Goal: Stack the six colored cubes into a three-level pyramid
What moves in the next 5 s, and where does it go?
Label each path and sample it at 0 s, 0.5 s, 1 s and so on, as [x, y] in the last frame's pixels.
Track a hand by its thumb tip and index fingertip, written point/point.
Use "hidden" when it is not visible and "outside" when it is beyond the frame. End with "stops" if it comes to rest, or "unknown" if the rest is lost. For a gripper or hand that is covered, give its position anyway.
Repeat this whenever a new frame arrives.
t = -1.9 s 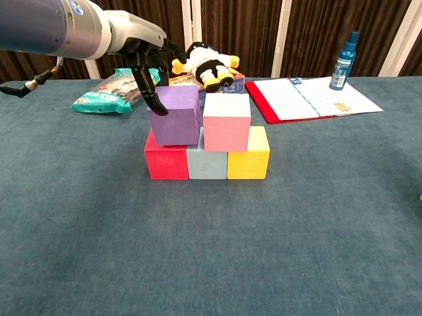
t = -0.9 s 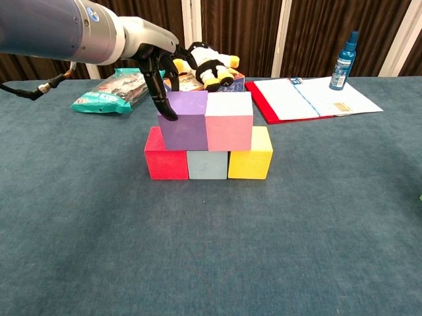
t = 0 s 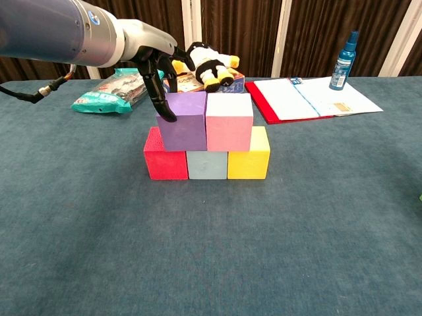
left robot hand: [173, 120]/[174, 95] [175, 120]/[175, 95] [177, 119]/[179, 92] [176, 118]/[182, 90] [171, 120]/[179, 90] [161, 113]/[172, 78] [149, 108]/[161, 72] [146, 111]/[158, 75] [154, 118]/[165, 81] [160, 122]/[171, 83] [162, 121]/[174, 83]

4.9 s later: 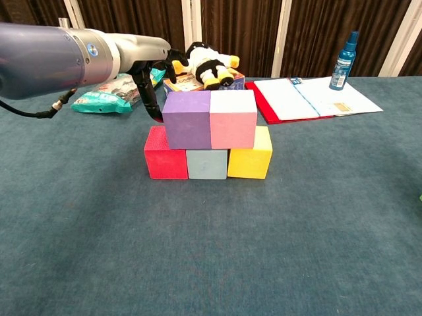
left robot hand: [163, 121]/[174, 83] [160, 120]/[171, 81] [153, 109]/[165, 72] [111, 84]/[123, 33] [18, 81]/[28, 7] outside outside outside outside outside outside

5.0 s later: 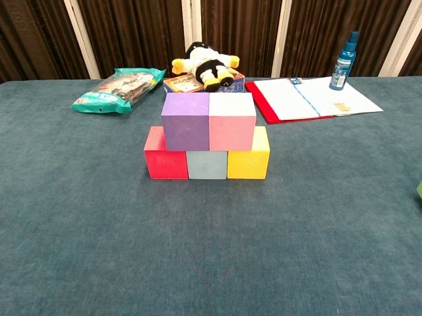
green cube: [421, 190] [401, 118] [323, 53] [265, 43] [238, 51] [224, 60] [215, 70] [212, 77] [210, 81] [210, 79] [213, 77]
right robot hand: outside outside [314, 40]/[310, 15] [265, 42]/[270, 20] [234, 48]/[242, 29] [218, 56]/[227, 38] [209, 66]/[218, 48] [206, 74]/[216, 55] [205, 78]/[214, 59] [204, 77]/[214, 57] [207, 75]/[217, 55]

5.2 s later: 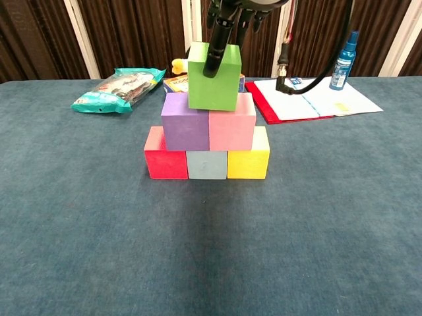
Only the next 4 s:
green cube: [214, 76] [212, 81] stops
right robot hand: [209, 74]/[218, 55] [207, 80]/[216, 59] [206, 83]/[214, 62] [202, 85]/[210, 61] [198, 86]/[206, 55] [237, 60]/[244, 18] [318, 52]/[320, 3] outside outside

